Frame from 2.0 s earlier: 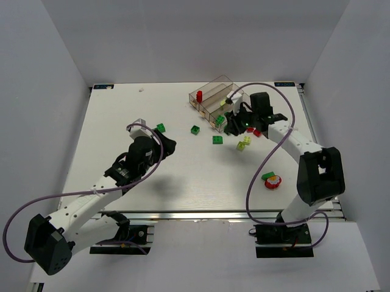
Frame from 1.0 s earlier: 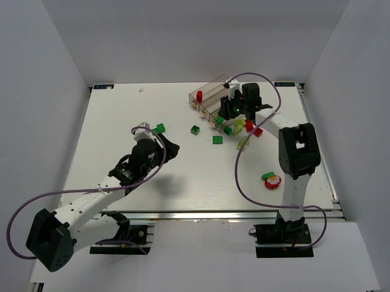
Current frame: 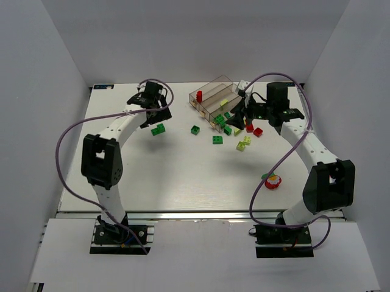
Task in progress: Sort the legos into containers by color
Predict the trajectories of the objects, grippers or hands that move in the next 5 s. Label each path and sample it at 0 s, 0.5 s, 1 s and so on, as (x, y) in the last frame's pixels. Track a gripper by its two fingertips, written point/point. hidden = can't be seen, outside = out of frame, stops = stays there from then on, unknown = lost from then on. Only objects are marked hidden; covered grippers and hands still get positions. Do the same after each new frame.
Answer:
long flat green brick: (158, 131) (158, 131) (158, 131) (158, 131) (158, 131) (158, 131) (158, 130) (164, 126) (180, 114) (192, 112) (193, 110)
square green brick: (161, 127) (161, 127) hidden hidden hidden hidden hidden (165, 123) (179, 110) (189, 109) (190, 106)
robot's left gripper: (148, 125)/(165, 119) (150, 129)/(163, 132) (152, 126)/(164, 133) (154, 125)/(164, 132) (157, 126)/(165, 131) (157, 125)/(165, 130) (158, 125)/(164, 129) (162, 122)/(169, 125) (180, 109)/(184, 107) (188, 106)/(189, 103) (191, 107)/(190, 104)
robot's right gripper: (225, 121)/(230, 112) (225, 124)/(229, 117) (225, 124)/(228, 117) (225, 123)/(228, 116) (225, 123)/(229, 116) (225, 123)/(229, 116) (225, 123)/(229, 116) (224, 124)/(228, 117) (209, 130)/(213, 121) (195, 124)/(200, 116) (193, 122)/(195, 116)

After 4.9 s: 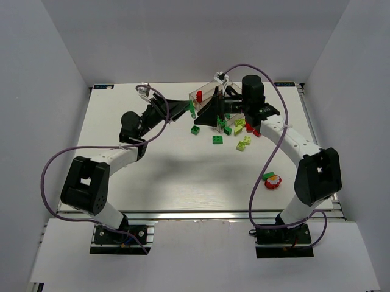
long flat green brick: (193, 109) (194, 111) (194, 113) (199, 113) (211, 97) (221, 99) (225, 108) (225, 116) stops
square green brick: (190, 106) (191, 108) (191, 110) (186, 111) (181, 114) (176, 122) (173, 128) (172, 132) (186, 124) (204, 113) (211, 107)
robot's left gripper: (190, 105)/(189, 102) (193, 109)/(192, 106) (192, 111)/(192, 109) (190, 112)/(190, 110) (181, 112)/(182, 109) (173, 122)/(177, 120) (170, 132)/(174, 129) (170, 132)/(174, 129) (189, 121)/(195, 119) (203, 111)/(210, 109) (207, 105)/(214, 103)
robot's right gripper: (193, 121)/(197, 114) (192, 120)/(194, 115) (191, 120)/(192, 118) (195, 121)/(195, 119) (208, 105)/(210, 102) (227, 106)/(232, 101) (227, 111)/(230, 106) (222, 115)/(231, 105) (233, 98)/(238, 91) (236, 109)/(236, 109) (243, 109)/(243, 108)

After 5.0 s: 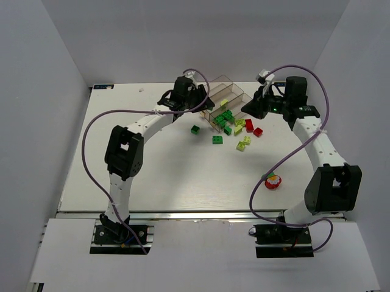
square green brick: (211, 107) (214, 105) (221, 109) (223, 111) (225, 114) stops
rounded red flower piece: (273, 182) (273, 182) (273, 182) (273, 182) (273, 182) (273, 182) (273, 182) (273, 182) (273, 182) (273, 182) (264, 170)
robot's left gripper: (207, 107)/(214, 105) (210, 104)/(217, 102) (218, 110)/(225, 108) (217, 111)/(226, 109) (217, 105)/(220, 105) (170, 123)/(187, 120) (160, 143)/(177, 138) (158, 148)/(174, 141) (157, 149)/(173, 142) (157, 149)/(172, 142) (166, 146)/(180, 140)
robot's right gripper: (241, 109)/(242, 108) (246, 110)/(246, 109) (246, 112)/(247, 111) (246, 113)/(247, 112) (245, 126)/(250, 116) (258, 161)/(263, 146) (262, 177)/(275, 167) (264, 184)/(279, 175) (265, 187)/(280, 179) (267, 189)/(278, 182) (259, 172)/(269, 165)

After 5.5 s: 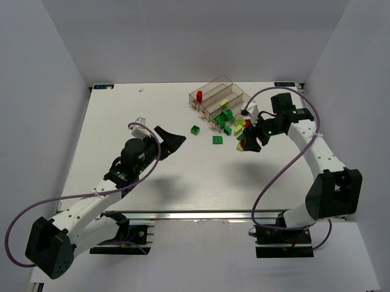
rectangular green brick: (241, 137) (220, 136) (210, 135) (207, 138) (207, 139) (206, 140) (205, 141) (204, 142) (202, 143) (203, 134) (213, 124)
rounded red flower piece: (245, 142) (223, 141) (214, 141) (211, 143) (210, 144) (209, 145) (208, 147) (207, 147) (207, 148) (216, 143) (232, 130)
robot's left gripper: (173, 144)/(185, 137) (180, 144)/(190, 138) (179, 144)/(191, 139) (178, 145)/(192, 140) (183, 143)/(195, 139) (190, 143)/(201, 140) (196, 145)/(207, 142) (202, 145)/(207, 144) (199, 147)/(205, 146) (190, 126)/(195, 125) (215, 112)/(221, 111)
robot's right gripper: (243, 149)/(248, 138) (218, 150)/(218, 136) (211, 148)/(210, 133) (209, 150)/(207, 134) (210, 150)/(209, 135) (208, 154)/(205, 139) (207, 154)/(205, 139) (208, 154)/(206, 139) (207, 156)/(205, 141) (218, 157)/(218, 142) (241, 125)/(249, 115)

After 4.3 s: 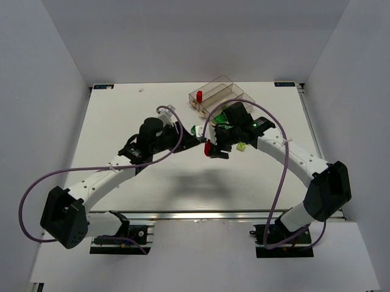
rectangular green brick: (197, 139) (208, 129) (218, 118) (222, 116) stops
rounded red flower piece: (208, 149) (224, 136) (240, 124) (245, 119) (242, 113) (225, 92) (213, 86) (206, 84) (207, 90) (207, 94) (208, 94)
robot's left gripper: (194, 142)/(199, 141) (199, 119)/(205, 117) (222, 112)/(227, 112) (217, 115)/(227, 114) (209, 113)/(218, 112) (162, 129)/(175, 123) (154, 142)/(167, 134) (153, 145)/(165, 136) (153, 144)/(165, 136) (156, 142)/(167, 135) (159, 146)/(170, 138)
robot's right gripper: (210, 156)/(208, 141) (228, 142)/(233, 129) (242, 124)/(250, 114) (241, 125)/(249, 115) (238, 116)/(247, 110) (219, 91)/(229, 87) (208, 87)/(217, 82) (204, 86)/(213, 80) (203, 89)/(214, 83) (205, 94)/(216, 86) (239, 100)/(250, 93)

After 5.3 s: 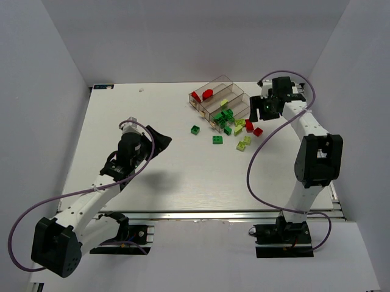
square red brick: (258, 132) (258, 132) (258, 132) (258, 131) (257, 129) (234, 100) (218, 85) (215, 81) hidden hidden (226, 88)
robot's left gripper: (159, 146)/(170, 138) (158, 149)/(169, 141) (158, 150)/(169, 142) (158, 150)/(169, 142) (158, 151)/(169, 142) (160, 151)/(171, 142) (159, 152)/(170, 143) (158, 154)/(169, 145) (158, 155)/(170, 145) (165, 138)/(180, 132) (180, 130)/(196, 132)
robot's right gripper: (249, 120)/(262, 118) (254, 131)/(265, 128) (256, 134)/(266, 128) (256, 134)/(262, 129) (256, 131)/(260, 128) (230, 100)/(234, 96) (213, 85)/(218, 82) (212, 82)/(217, 79) (212, 87)/(221, 82) (219, 87)/(220, 85) (239, 116)/(244, 108)

